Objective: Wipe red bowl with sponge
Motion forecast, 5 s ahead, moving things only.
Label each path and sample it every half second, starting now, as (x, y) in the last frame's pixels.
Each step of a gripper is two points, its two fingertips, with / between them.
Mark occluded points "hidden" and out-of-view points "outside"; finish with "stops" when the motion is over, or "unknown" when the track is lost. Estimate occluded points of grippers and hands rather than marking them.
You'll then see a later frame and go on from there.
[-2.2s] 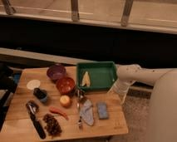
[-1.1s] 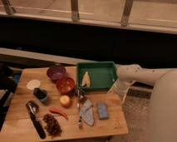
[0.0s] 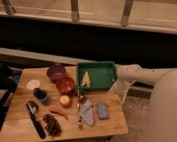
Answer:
robot's right gripper: (109, 94)/(123, 103) (107, 97)/(122, 105) (105, 101)/(120, 109) (100, 107)/(116, 112) (97, 108)/(113, 112) (99, 107)/(115, 111) (96, 107)/(111, 111) (96, 107)/(111, 111) (99, 105)/(114, 109) (98, 106)/(113, 110) (97, 108)/(109, 111)

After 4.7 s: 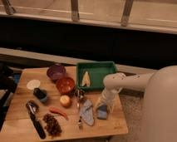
blue sponge: (102, 111) (103, 111) (105, 106) (105, 95) (92, 89) (93, 90) (95, 90) (84, 84) (74, 82) (68, 81) (66, 80)
robot's right gripper: (97, 106)/(112, 111) (100, 109)/(107, 111) (105, 103)/(109, 104) (104, 93)/(107, 94) (92, 87)/(95, 88) (92, 87)/(95, 88) (95, 88)/(98, 89) (84, 81)/(87, 81) (72, 79)/(76, 78) (66, 78)/(69, 77) (64, 77)/(67, 77)

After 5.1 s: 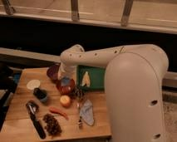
robot's right gripper: (64, 78)/(68, 77) (63, 77)/(66, 77) (66, 78)/(70, 78) (67, 76)/(70, 76) (64, 78)/(67, 78) (65, 80)/(68, 80) (66, 78)/(69, 78) (62, 79)/(65, 79) (65, 81)/(68, 81) (65, 78)/(68, 78) (61, 82)/(64, 81)

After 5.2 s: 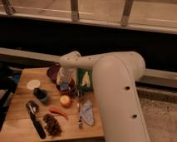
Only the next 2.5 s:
blue sponge: (64, 85) (67, 81) (63, 83) (65, 83) (66, 82) (66, 84)
robot's right gripper: (62, 82)/(65, 82) (65, 79)/(68, 78) (61, 80)/(64, 80) (64, 81)/(68, 81) (63, 78)/(66, 78) (62, 82)/(65, 81)

